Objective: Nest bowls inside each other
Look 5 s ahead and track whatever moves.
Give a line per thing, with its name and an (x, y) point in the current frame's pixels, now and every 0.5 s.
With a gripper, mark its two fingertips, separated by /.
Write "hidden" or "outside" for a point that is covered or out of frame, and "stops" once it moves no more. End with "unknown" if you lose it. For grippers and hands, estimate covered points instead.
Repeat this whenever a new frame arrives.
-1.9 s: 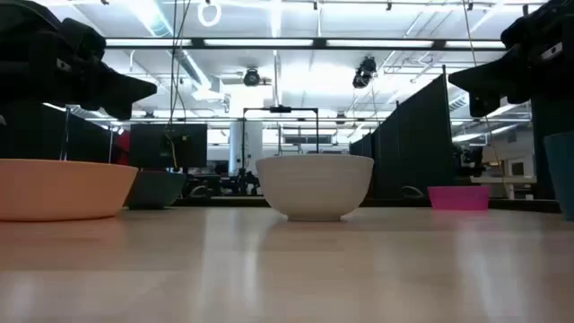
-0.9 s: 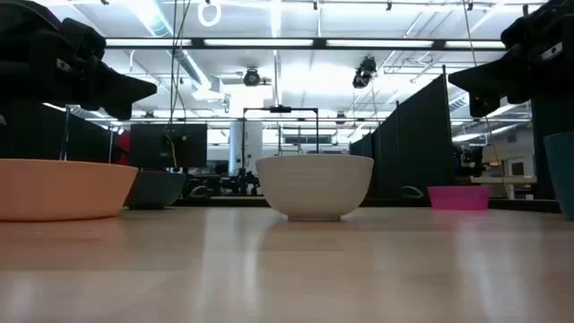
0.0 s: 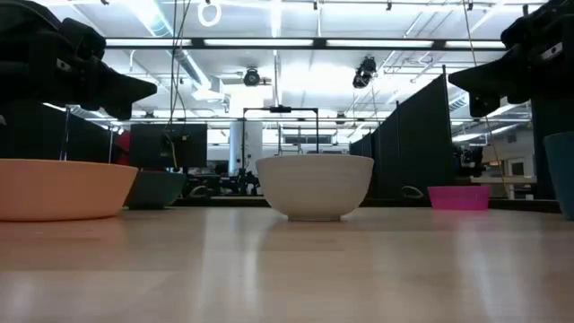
white bowl: (315, 187) (315, 187) (315, 187) (315, 187) (315, 187) (315, 187) (315, 187) (315, 187) (315, 187) (315, 187) (298, 167)
robot's left gripper: (155, 90)/(155, 90) (155, 90)/(155, 89) (156, 86)/(155, 86) (157, 69)/(157, 69) (160, 57)/(160, 57) (157, 98)/(159, 98) (143, 131)/(147, 140) (160, 147)/(166, 145) (213, 136)/(213, 120) (256, 150)/(264, 132) (255, 184)/(271, 175)

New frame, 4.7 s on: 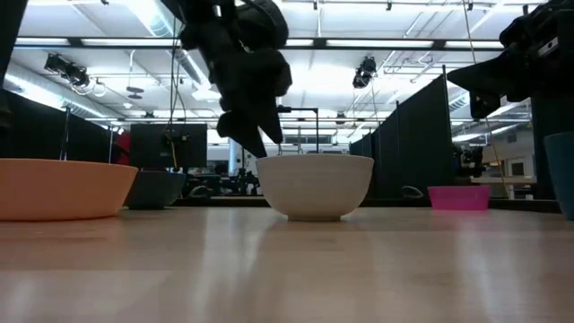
white bowl: (315, 187) (286, 155) (258, 122) (196, 101) (119, 123) (79, 156) (67, 171) (66, 177) (69, 178) (62, 183) (64, 183)
robot's left gripper: (262, 162)/(274, 148) (259, 183)/(272, 176) (264, 149)/(265, 147) (173, 79)/(173, 79) (100, 104)/(100, 104) (50, 139)/(50, 139) (49, 142)/(50, 142) (46, 143)/(55, 142) (49, 142)/(62, 141) (77, 114)/(90, 111) (85, 144)/(89, 139)

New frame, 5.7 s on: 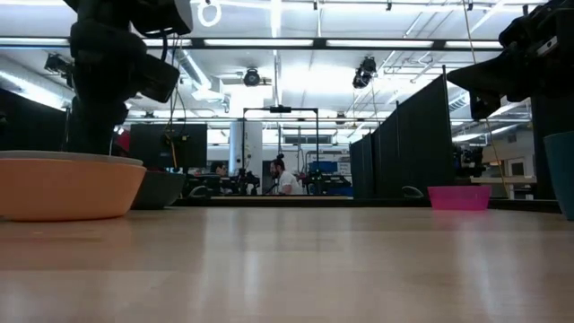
white bowl: (66, 184) (66, 184) (67, 184) (157, 175) (246, 165) (301, 164) (302, 173) (303, 184) (307, 185) stops
orange bowl: (65, 189) (65, 189) (67, 189) (157, 181) (247, 173) (302, 172) (303, 180) (304, 190) (308, 190) stops
robot's left gripper: (103, 159)/(104, 152) (102, 165)/(103, 160) (106, 180)/(105, 179) (172, 127)/(172, 127) (250, 133)/(250, 133) (286, 156)/(286, 156) (283, 174)/(283, 174) (283, 177)/(277, 177) (297, 150)/(287, 156) (303, 93)/(298, 91) (269, 46)/(268, 35)
robot's right gripper: (447, 77)/(447, 77) (447, 77)/(447, 77) (447, 77)/(447, 77) (447, 77)/(447, 77) (447, 77)/(447, 77) (447, 78)/(447, 78) (448, 78)/(448, 78) (448, 78)/(448, 78) (448, 73)/(448, 73) (454, 33)/(454, 33) (467, 27)/(467, 27)

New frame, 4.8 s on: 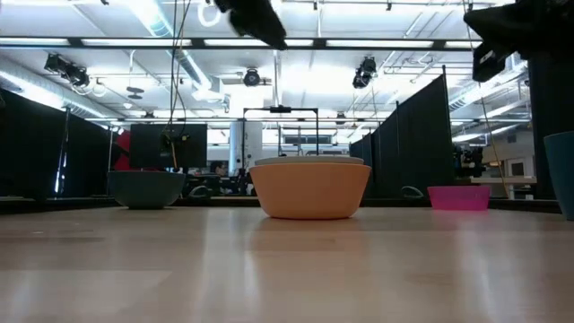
robot's left gripper: (285, 48)/(283, 39) (257, 42)/(256, 30) (251, 42)/(250, 30) (251, 45)/(251, 34) (252, 45)/(253, 34) (254, 42)/(256, 32) (256, 38)/(258, 28) stops
robot's right gripper: (465, 17)/(465, 17) (489, 6)/(489, 6) (491, 11)/(491, 11) (501, 12)/(501, 12) (535, 22)/(535, 22) outside outside outside outside (560, 23)/(560, 23) (547, 25)/(547, 25)

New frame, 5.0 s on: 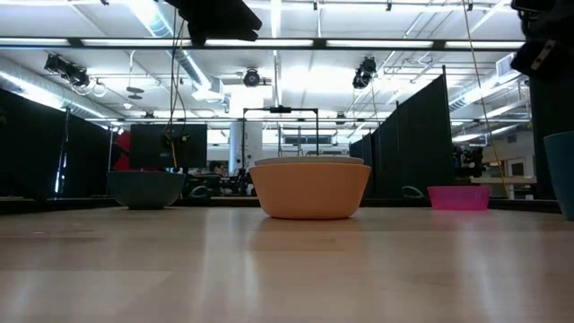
red bowl: hidden hidden hidden hidden hidden hidden hidden hidden (536, 9) (362, 43) (331, 82)
robot's left gripper: (258, 36)/(261, 27) (257, 37)/(261, 27) (257, 37)/(261, 27) (256, 39)/(259, 29) (255, 41)/(258, 31) (255, 42)/(257, 32) (254, 42)/(257, 32) (254, 42)/(257, 33) (252, 45)/(255, 36) (243, 43)/(245, 35) (226, 54)/(227, 49)
robot's right gripper: (547, 25)/(547, 25) (539, 27)/(539, 27) outside outside outside outside outside outside (501, 27)/(501, 27) (360, 57)/(360, 57) (333, 96)/(333, 96)

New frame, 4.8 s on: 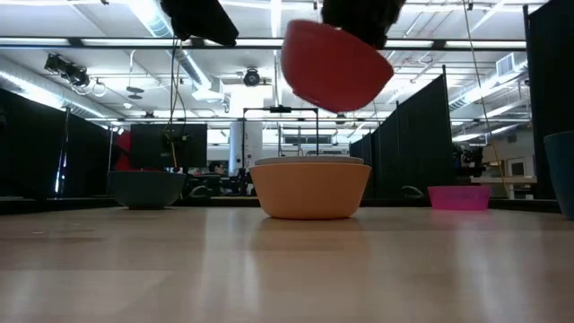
red bowl: (335, 66) (326, 106) (316, 123) (317, 142) (316, 153) (317, 169) (316, 169) stops
robot's left gripper: (236, 44)/(237, 37) (217, 63)/(217, 59) (210, 68)/(210, 65) stops
robot's right gripper: (337, 81)/(337, 81) (328, 110)/(328, 110) (320, 128)/(320, 128) (322, 142)/(322, 142) (318, 149)/(318, 149) (320, 161)/(320, 161) (316, 156)/(316, 157) (311, 141)/(313, 144) stops

